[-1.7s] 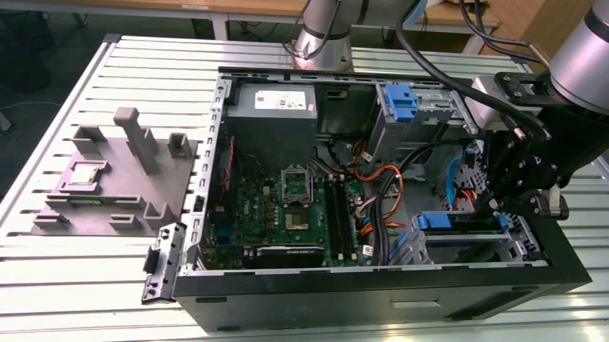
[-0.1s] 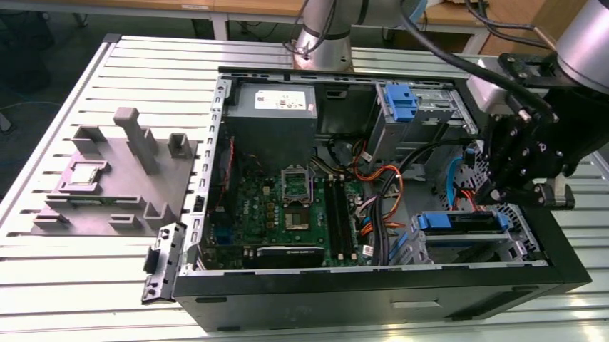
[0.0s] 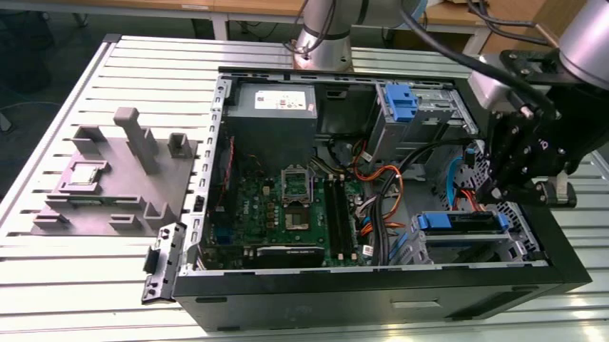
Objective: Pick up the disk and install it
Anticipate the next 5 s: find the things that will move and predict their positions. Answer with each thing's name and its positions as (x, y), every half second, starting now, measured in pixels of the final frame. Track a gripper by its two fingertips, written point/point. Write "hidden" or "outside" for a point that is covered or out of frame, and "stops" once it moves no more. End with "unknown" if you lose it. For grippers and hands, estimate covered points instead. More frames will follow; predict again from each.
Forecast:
gripper: (486, 199)/(486, 199) (488, 194)/(488, 194) (484, 193)/(484, 194) (483, 192)/(483, 192) (484, 186)/(484, 186) (484, 178)/(484, 178) (481, 168)/(481, 169) (477, 158)/(478, 158) (474, 150)/(474, 151) stops

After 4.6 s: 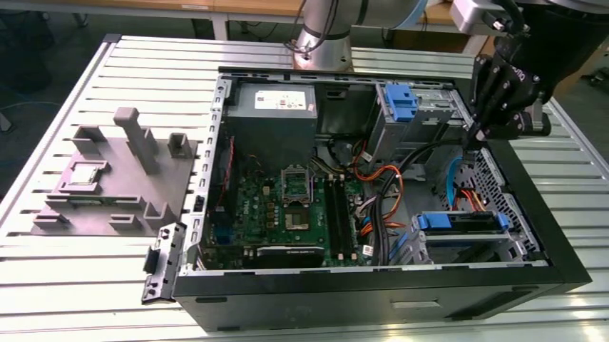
gripper: (471, 146)/(471, 146) (471, 151)/(471, 151) (471, 154)/(472, 155) (472, 158)/(477, 166) (472, 161)/(477, 169) (470, 166)/(475, 174) (473, 173)/(473, 173) (474, 174)/(474, 175) (474, 176)/(476, 180) stops

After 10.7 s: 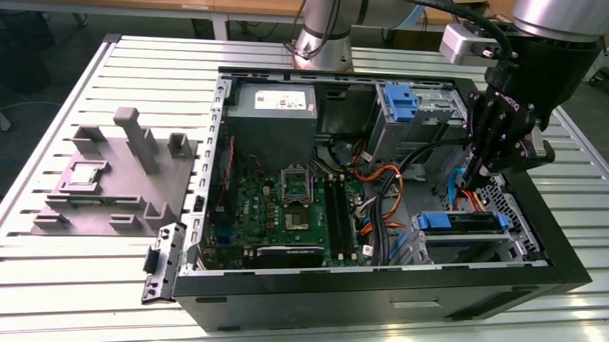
gripper: (474, 181)/(476, 185) (473, 181)/(476, 185) (473, 184)/(475, 188) (474, 189)/(476, 193) (472, 192)/(474, 195) (471, 194)/(473, 198) (469, 207)/(471, 211) (466, 202)/(474, 218) stops

